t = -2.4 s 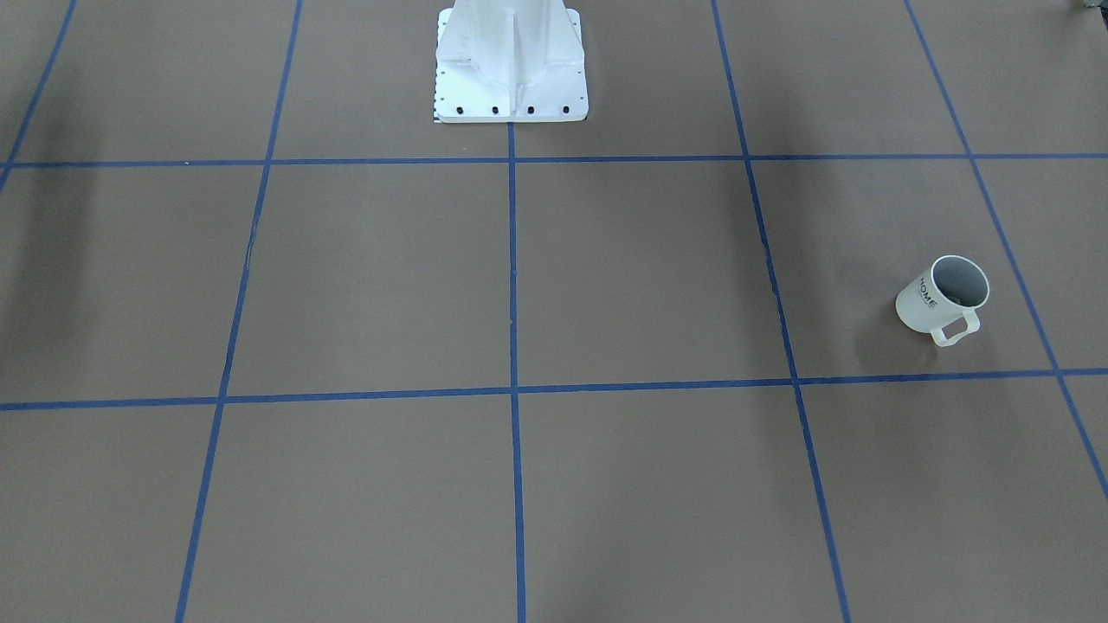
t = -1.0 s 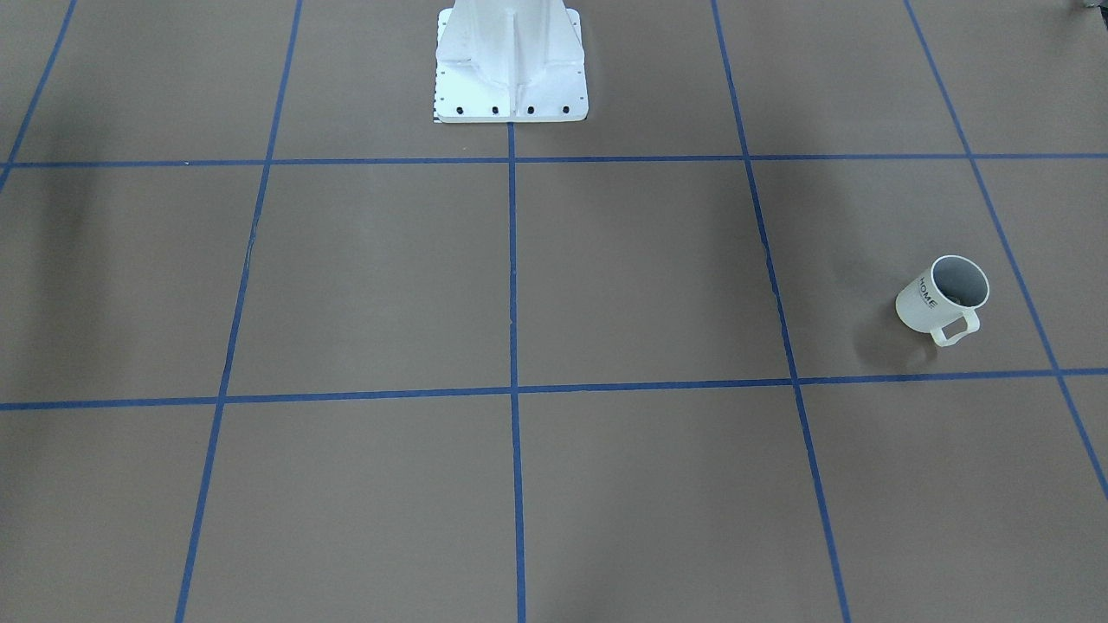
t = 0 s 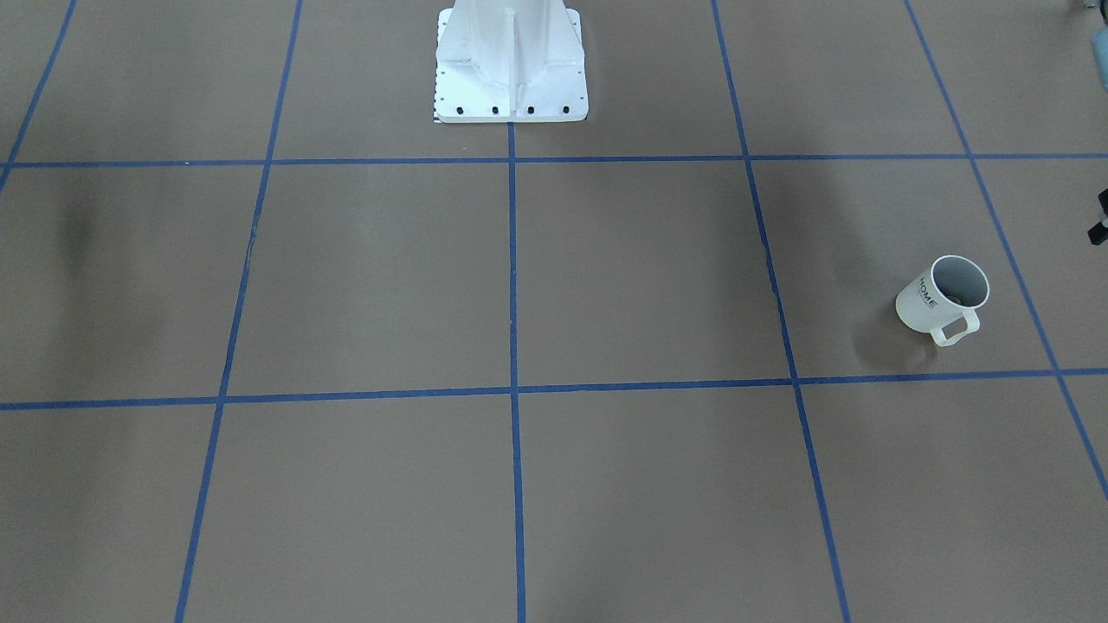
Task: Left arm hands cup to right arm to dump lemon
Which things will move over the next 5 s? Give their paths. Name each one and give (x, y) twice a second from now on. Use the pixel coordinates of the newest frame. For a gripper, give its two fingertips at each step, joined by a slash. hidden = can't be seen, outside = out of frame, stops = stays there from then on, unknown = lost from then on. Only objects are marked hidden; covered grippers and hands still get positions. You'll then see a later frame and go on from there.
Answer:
white mug marked HOME: (942, 298) (942, 298) (942, 298) (942, 298) (934, 294) (915, 290) (858, 295) (793, 303) (706, 311) (613, 317) (556, 311)
robot's left gripper: outside/(1091, 242) (1067, 275)/(1002, 268) (1026, 275)/(965, 271) (1000, 281)/(944, 279) (965, 286)/(958, 286) (947, 282)/(944, 282) (920, 294)/(917, 294) (841, 293)/(838, 293) (746, 290)/(743, 291) (652, 306)/(649, 307) (581, 292)/(578, 293)
robot's right gripper: outside (50, 269)/outside (82, 276)/(0, 307) (85, 277)/(3, 307) (85, 277)/(3, 307) (100, 280)/(17, 318) (128, 285)/(44, 334) (198, 335)/(97, 384) (362, 313)/(281, 355) (480, 266)/(413, 296) (528, 256)/(465, 279)

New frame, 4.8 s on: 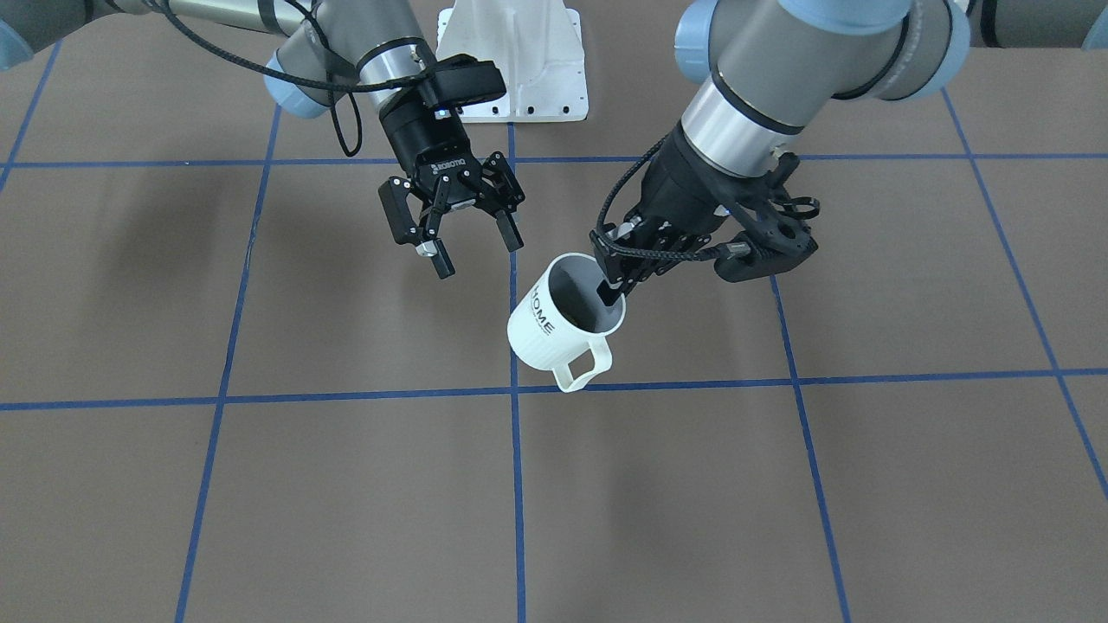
white mug marked HOME: (566, 317) (546, 305) (526, 294) (514, 281) (506, 267) (498, 253) (499, 249) (497, 245) (496, 240) (486, 244) (472, 251)
robot's left gripper: (607, 302)/(604, 302) (571, 286)/(568, 287) (565, 280)/(562, 280) (551, 267)/(547, 267) (536, 239)/(532, 239) (531, 231)/(527, 231) (536, 233)/(532, 233) (536, 232)/(533, 232) (532, 225)/(529, 225) (532, 223)/(528, 223) (563, 218)/(526, 216)
robot's right gripper: (511, 257)/(448, 282) (530, 254)/(467, 277) (522, 255)/(456, 277) (519, 257)/(453, 278) (519, 257)/(453, 278) (519, 257)/(453, 278) (517, 257)/(450, 278) (516, 258)/(447, 278) (515, 259)/(447, 279) (511, 263)/(448, 282) (491, 274)/(427, 295)

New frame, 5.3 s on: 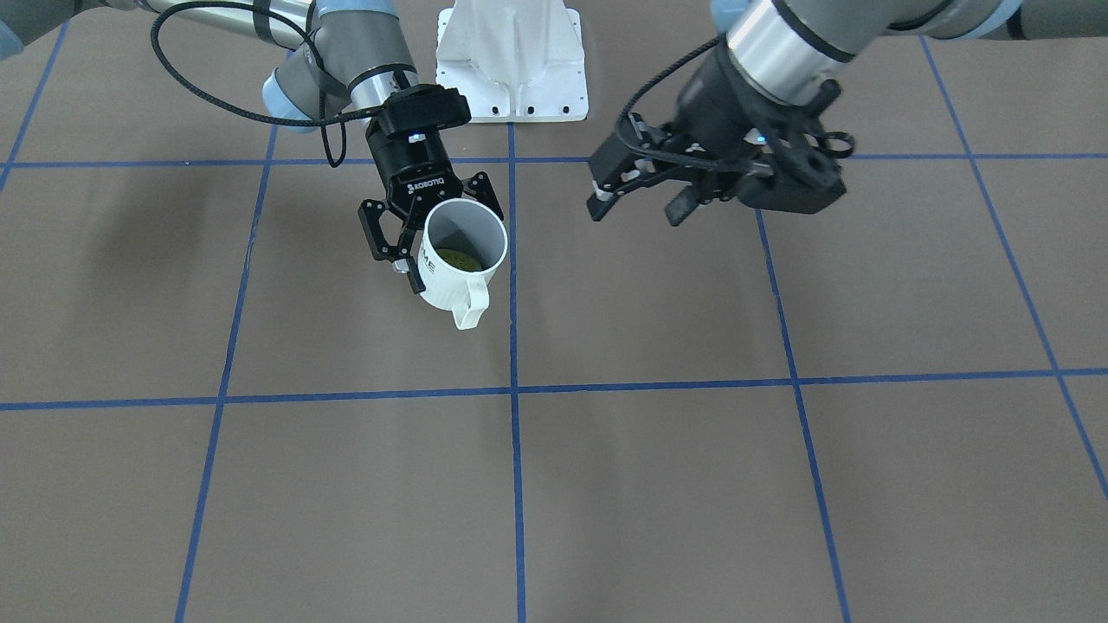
white mug marked HOME: (462, 256) (367, 275) (271, 294) (215, 305) hidden hidden hidden hidden hidden hidden hidden
yellow-green lemon slice: (457, 268) (367, 280) (278, 291) (225, 298) hidden hidden hidden hidden hidden hidden hidden
robot's left gripper: (666, 224)/(598, 218) (827, 248)/(753, 236) (1000, 269)/(923, 246) outside/(1075, 239) outside stops
robot's right gripper: (485, 278)/(420, 300) (459, 307)/(392, 329) (371, 326)/(292, 349) (213, 291)/(125, 306) (64, 237)/outside outside outside outside outside outside outside

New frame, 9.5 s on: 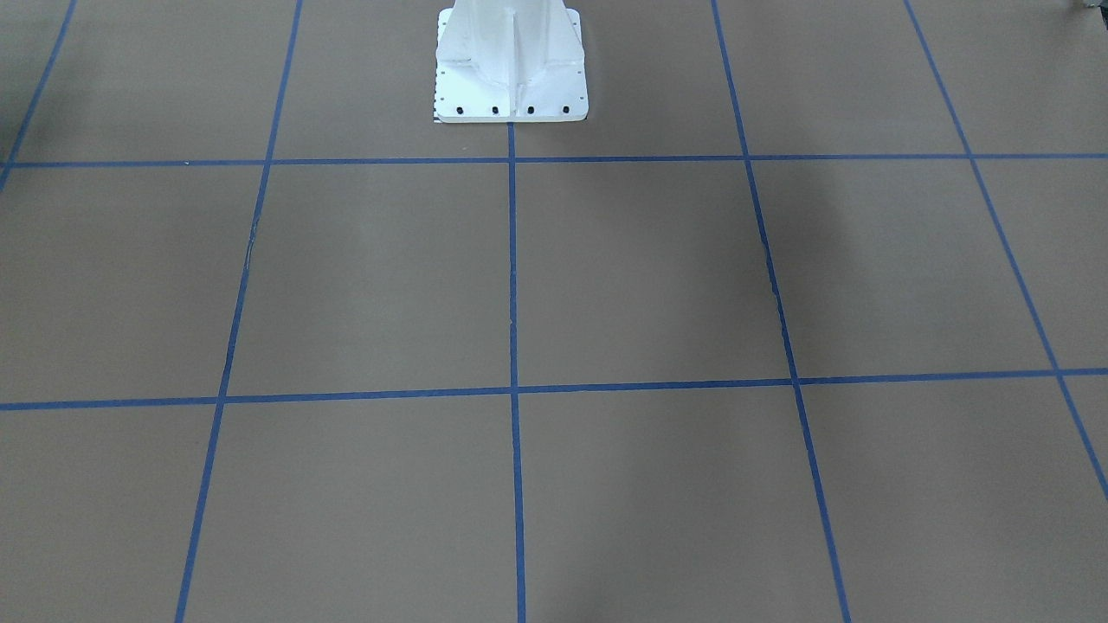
white mug marked HOME: hidden hidden hidden hidden hidden (244, 398) (305, 383) (380, 365) (454, 347) (471, 347) (481, 348)
robot's left gripper: outside outside outside/(1077, 257) (1034, 296)/(959, 276) (886, 302)/(810, 284) (765, 290)/(692, 276) (683, 310)/(609, 303) (621, 337)/(545, 336) (585, 351)/(509, 354) (563, 349)/(499, 351) (558, 345)/(494, 346)
robot's right gripper: outside outside outside outside (36, 400)/outside (251, 415)/(172, 450) (379, 413)/(307, 442) (440, 390)/(372, 413) (478, 369)/(412, 387) (498, 365)/(434, 381) (500, 368)/(436, 383)

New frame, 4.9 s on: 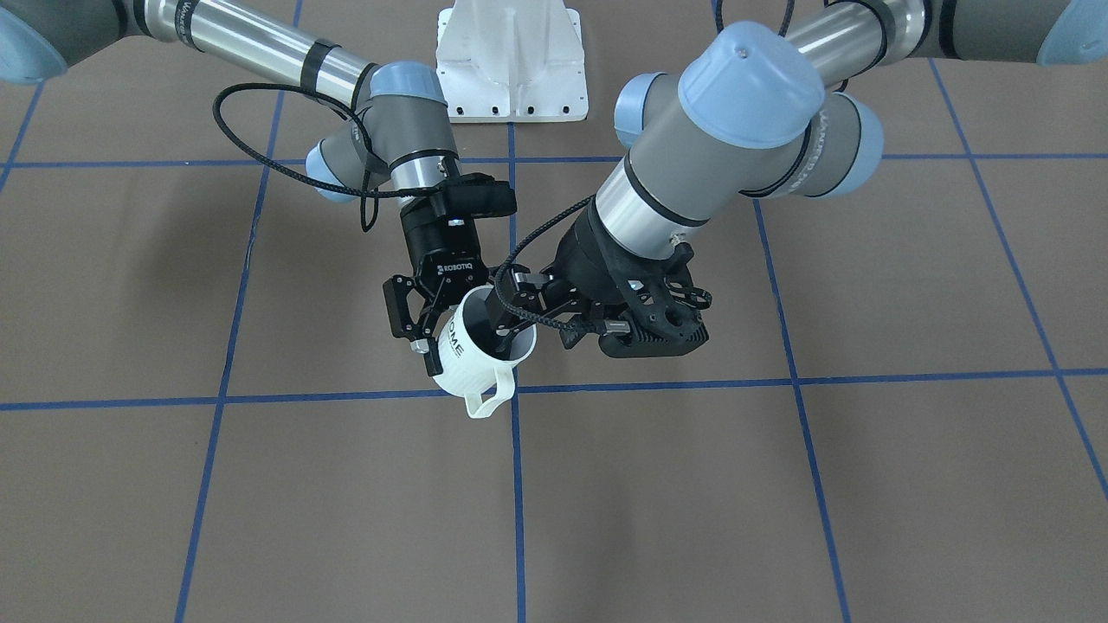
white mug marked HOME: (481, 348) (481, 349) (481, 350) (481, 350) (479, 350) (478, 350) (479, 352) (488, 357) (539, 381) (607, 388) (706, 365)
robot's left gripper: (558, 346)/(495, 347) (549, 344)/(494, 344) (528, 342)/(500, 342) (520, 338)/(497, 337) (512, 339)/(508, 339) (515, 342)/(511, 342) (517, 344)/(513, 344) (523, 349)/(520, 349) (560, 370)/(557, 370) (627, 392)/(624, 392) (705, 373)/(702, 373)
robot's right gripper: (500, 368)/(436, 383) (501, 369)/(436, 384) (500, 370)/(435, 385) (500, 370)/(434, 385) (499, 370)/(433, 385) (495, 362)/(420, 379) (487, 334)/(413, 352) (482, 288)/(409, 305) (465, 267)/(385, 284) (426, 337)/(336, 355) (308, 398)/(206, 423)

